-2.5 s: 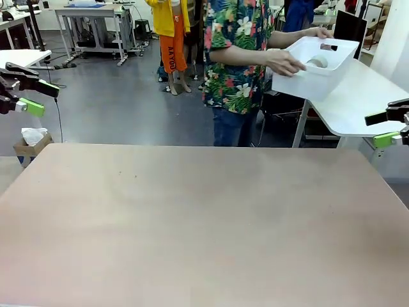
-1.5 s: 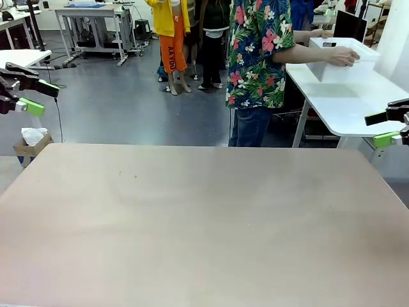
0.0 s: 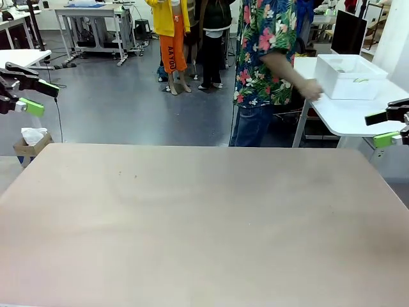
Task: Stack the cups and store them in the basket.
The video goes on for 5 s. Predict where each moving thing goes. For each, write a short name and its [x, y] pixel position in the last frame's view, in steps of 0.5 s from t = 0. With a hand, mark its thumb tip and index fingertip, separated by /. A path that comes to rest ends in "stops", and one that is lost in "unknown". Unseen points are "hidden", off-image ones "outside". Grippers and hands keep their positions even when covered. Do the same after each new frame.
hand on the left: [320, 88]/[319, 97] [280, 107]/[277, 113] [265, 114]/[261, 119] [266, 113]/[264, 118] [275, 116]/[273, 121] [270, 113]/[267, 119] [266, 115]/[263, 120] [271, 113]/[268, 119] [309, 81]/[307, 88] [347, 61]/[345, 68] [344, 60]/[345, 66]
hand on the right: outside outside outside outside outside outside outside outside [316, 61]/[317, 67] [354, 57]/[360, 62] [359, 73]/[369, 77]

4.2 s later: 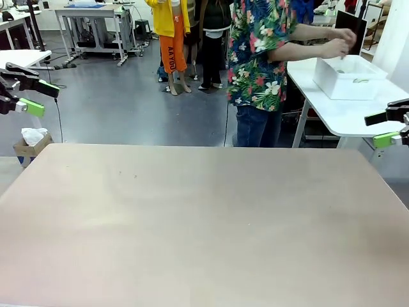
green plastic cup: hidden hidden hidden [325, 36] [268, 61] [220, 83] [215, 95] [224, 98] [261, 90] [256, 91] [249, 91]
brown plastic cup: hidden hidden hidden [328, 24] [270, 50] [220, 74] [215, 84] [229, 88] [267, 78] [263, 81] [256, 82]
green plastic cup: hidden hidden hidden [333, 11] [273, 39] [220, 63] [216, 71] [235, 77] [273, 65] [271, 70] [263, 72]
green plastic cup: hidden hidden hidden [360, 12] [294, 77] [239, 136] [238, 140] stops
hand on the left: [345, 50]/[344, 58] [348, 68]/[346, 75] [339, 48]/[344, 53] [327, 19]/[340, 22] [264, 44]/[271, 50] [209, 67]/[213, 75] [203, 77]/[208, 87] [228, 84]/[233, 95] [262, 73]/[273, 81] [258, 77]/[270, 88] [249, 76]/[261, 90]
hand on the right: [349, 42]/[352, 47] [357, 68]/[366, 72] outside outside outside [257, 97]/[252, 110] [257, 109]/[252, 123] [332, 98]/[344, 86] [321, 77]/[325, 69] [317, 75]/[324, 65] [328, 75]/[330, 65]

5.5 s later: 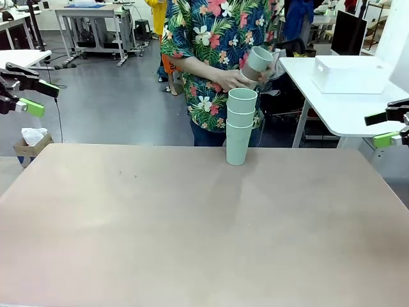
green plastic cup: [245, 90] [222, 98] [194, 130] [189, 141] stops
brown plastic cup: [251, 79] [241, 57] [242, 79] [223, 99] [210, 113] [208, 122] [209, 130] [210, 135] stops
green plastic cup: [256, 67] [251, 37] [243, 66] [216, 85] [166, 82] [156, 98] [158, 122] [158, 136] stops
green plastic cup: [240, 127] [240, 127] [240, 127] [240, 127] [240, 127] [240, 127] [240, 127] [240, 127] [240, 116] [241, 83] [242, 67]
green plastic cup: [242, 113] [242, 113] [242, 113] [242, 113] [242, 113] [242, 113] [242, 113] [242, 113] [241, 100] [236, 65] [218, 37]
hand on the left: [243, 73]/[253, 82] [217, 79]/[219, 94] [208, 109]/[179, 125] [193, 80]/[178, 107] [163, 59]/[146, 74] [163, 73]/[142, 83] [172, 96]/[147, 102] [183, 87]/[183, 91] [229, 74]/[237, 68] [225, 38]/[231, 46] [208, 13]/[205, 21]
hand on the right: [263, 73]/[259, 80] [271, 31]/[257, 40] [259, 55]/[247, 59] [224, 70]/[214, 78] [209, 86]/[206, 97] [208, 93]/[209, 102] [209, 99]/[213, 103] [240, 106]/[244, 114] [254, 113]/[255, 130] [249, 85]/[248, 99] [245, 36]/[244, 49]

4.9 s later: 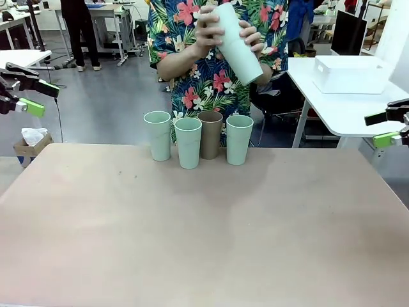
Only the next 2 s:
green plastic cup: [240, 54] [250, 117] [243, 166] [243, 163] [242, 161]
green plastic cup: [229, 36] [173, 44] [187, 93] [197, 134] [205, 167]
hand on the left: [213, 9]/[219, 19] [188, 29]/[153, 32] [203, 72]/[170, 79] [209, 107]/[188, 123] [215, 136]/[203, 159]
hand on the right: [241, 23]/[240, 34] [259, 88]/[261, 107] [246, 135]/[256, 161] [249, 134]/[256, 155] [251, 132]/[256, 151]

